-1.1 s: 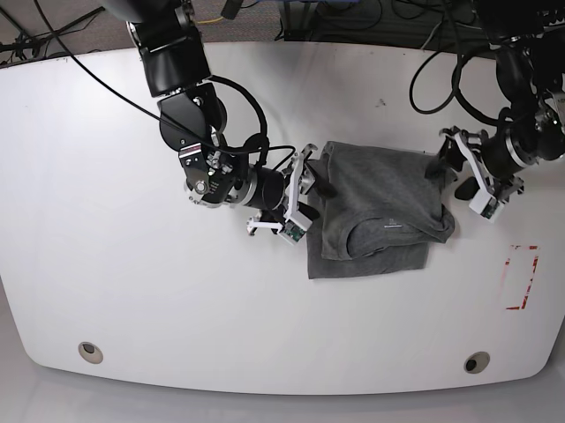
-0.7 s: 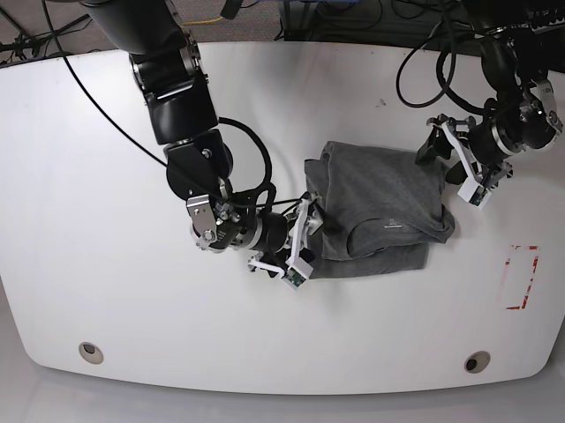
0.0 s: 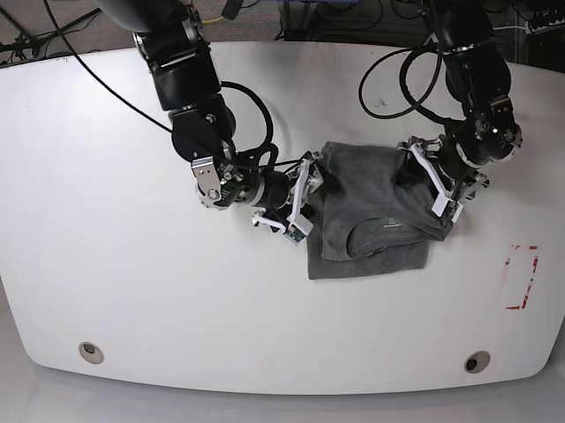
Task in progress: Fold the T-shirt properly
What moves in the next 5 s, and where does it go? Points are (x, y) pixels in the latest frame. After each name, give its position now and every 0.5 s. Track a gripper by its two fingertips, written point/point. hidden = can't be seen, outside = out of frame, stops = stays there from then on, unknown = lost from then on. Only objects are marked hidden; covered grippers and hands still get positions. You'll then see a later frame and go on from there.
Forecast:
grey T-shirt: (377, 210) (369, 219) (367, 219) (369, 226) (441, 219) (489, 186) (537, 153) (547, 147) stops
robot's left gripper: (433, 203)/(406, 193) (430, 227)/(402, 215) (395, 252)/(363, 247) (388, 230)/(352, 228) (464, 211)/(431, 208) (560, 163)/(530, 158) outside/(539, 175) (481, 223)/(443, 216) (417, 168)/(377, 160) (406, 74)/(367, 64) (404, 13)/(375, 5)
robot's right gripper: (336, 194)/(313, 214) (331, 184)/(308, 207) (273, 219)/(245, 236) (255, 217)/(227, 232) (252, 212)/(224, 227) (248, 212)/(219, 230) (241, 199)/(212, 218) (215, 207)/(185, 226) (169, 165)/(138, 175) (146, 88)/(117, 94) (160, 15)/(132, 17)

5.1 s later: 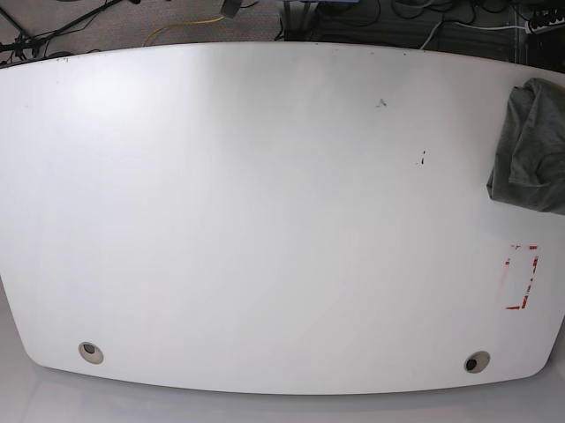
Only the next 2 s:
robot's left gripper: (409, 3)/outside outside (409, 2)/(389, 0) (402, 3)/(383, 1) unknown
robot's right gripper: (168, 1)/(140, 3) outside outside (205, 8)/(182, 5) unknown

